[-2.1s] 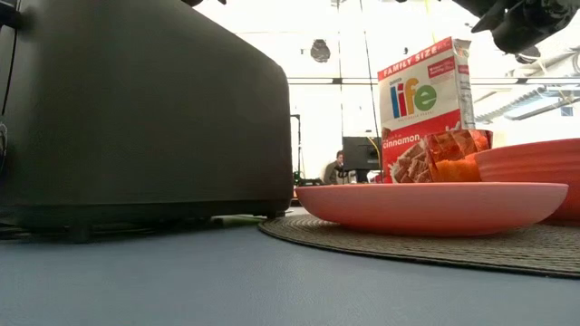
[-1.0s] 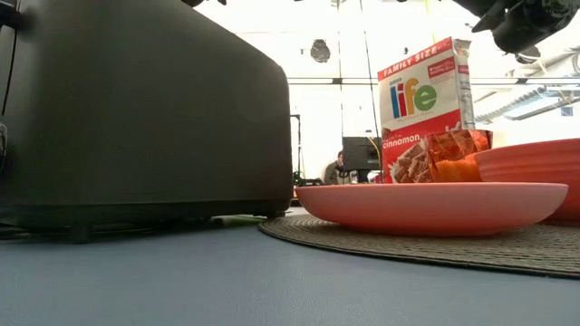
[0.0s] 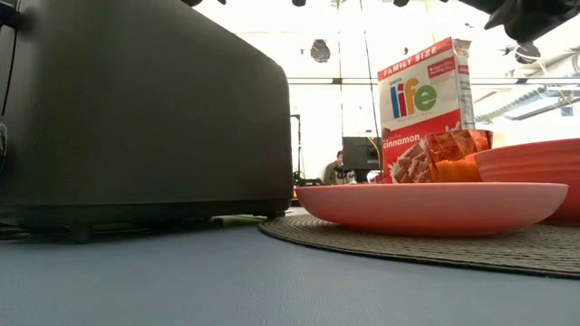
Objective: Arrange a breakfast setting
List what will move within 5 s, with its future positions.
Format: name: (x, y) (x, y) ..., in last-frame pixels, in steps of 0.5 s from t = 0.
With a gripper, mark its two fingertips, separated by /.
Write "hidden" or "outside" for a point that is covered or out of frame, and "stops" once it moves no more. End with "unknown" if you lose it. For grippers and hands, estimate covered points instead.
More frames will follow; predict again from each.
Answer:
dark brown bread slice: hidden hidden hidden (342, 15) (351, 88) (349, 109) (353, 108) (355, 106) (356, 105) (358, 104) (360, 102)
robot's left gripper: outside outside outside (331, 38)/(346, 5) (335, 98)/(355, 69) (332, 116)/(355, 88) (334, 114)/(358, 85) (337, 113)/(361, 83) (338, 112)/(361, 83) (343, 108)/(366, 78) (345, 107)/(367, 76)
robot's right gripper: outside outside outside outside outside outside/(396, 9) (379, 32)/(370, 53) (360, 82)/(358, 82) (354, 92)/(353, 90) stops

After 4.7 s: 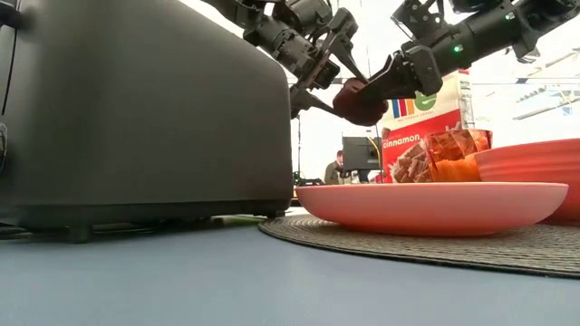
dark brown bread slice: (360, 102) (361, 102) (361, 102) (360, 95) (360, 88) (354, 64) (349, 40) hidden hidden hidden hidden
robot's left gripper: (345, 107)/(367, 76) (345, 108)/(367, 77) (345, 109)/(367, 77) (341, 111)/(366, 71) (309, 89)/(329, 53) (267, 57)/(276, 25) (295, 50)/(301, 16) (315, 2)/outside outside outside outside
robot's right gripper: (355, 96)/(357, 92) (355, 96)/(357, 93) (355, 96)/(357, 93) (355, 94)/(357, 91) (355, 77)/(358, 77) (350, 56)/(355, 61) outside/(351, 12) outside outside outside outside

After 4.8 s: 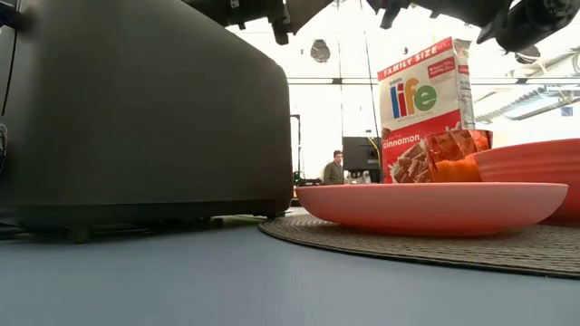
dark brown bread slice: hidden hidden hidden hidden hidden (340, 3) (341, 20) (342, 37) (342, 52) (341, 59) (341, 60)
robot's left gripper: outside outside outside outside outside (340, 1)/outside (342, 34)/(346, 12) (340, 49)/(345, 28) (338, 63)/(343, 43) (337, 68)/(342, 49) (336, 70)/(341, 51)
robot's right gripper: outside outside outside outside outside outside/(370, 10) outside outside outside/(346, 32) outside/(348, 36) (344, 20)/(337, 54)

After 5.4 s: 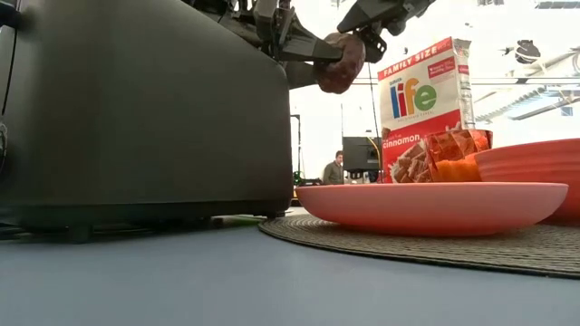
dark brown bread slice: (340, 63) (340, 63) (340, 63) (340, 63) (340, 64) (340, 64) (340, 63) (346, 71) (351, 86) (351, 110) (347, 133)
robot's left gripper: (336, 72)/(340, 54) (336, 72)/(340, 53) (336, 72)/(340, 53) (336, 72)/(340, 53) (336, 72)/(341, 53) (336, 72)/(340, 54) (336, 72)/(342, 50) (334, 76)/(342, 49) (331, 82)/(340, 57) (325, 90)/(336, 69) (320, 95)/(331, 76)
robot's right gripper: (341, 29)/(335, 61) (345, 39)/(339, 70) (343, 37)/(336, 67) (342, 36)/(337, 68) (342, 39)/(337, 66) (342, 43)/(338, 63) (342, 43)/(338, 63) (343, 46)/(340, 65) (358, 60)/(354, 78) (352, 87)/(350, 99) (345, 117)/(344, 126)

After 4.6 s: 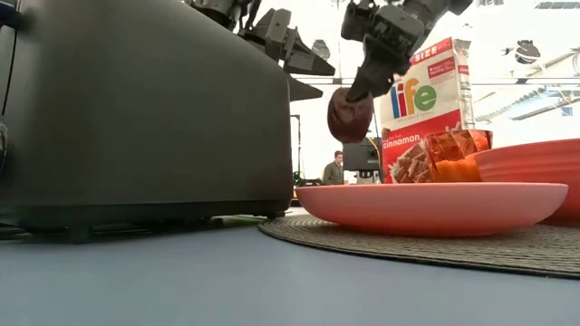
dark brown bread slice: (351, 115) (346, 137) (345, 159) (358, 180) (362, 186) stops
robot's left gripper: (325, 90)/(335, 69) (317, 94)/(329, 75) (307, 76)/(318, 56) stops
robot's right gripper: (350, 95)/(349, 107) (344, 121)/(343, 130) (340, 141)/(340, 148) (360, 169)/(359, 171) (362, 172)/(362, 175) (360, 171)/(360, 174) stops

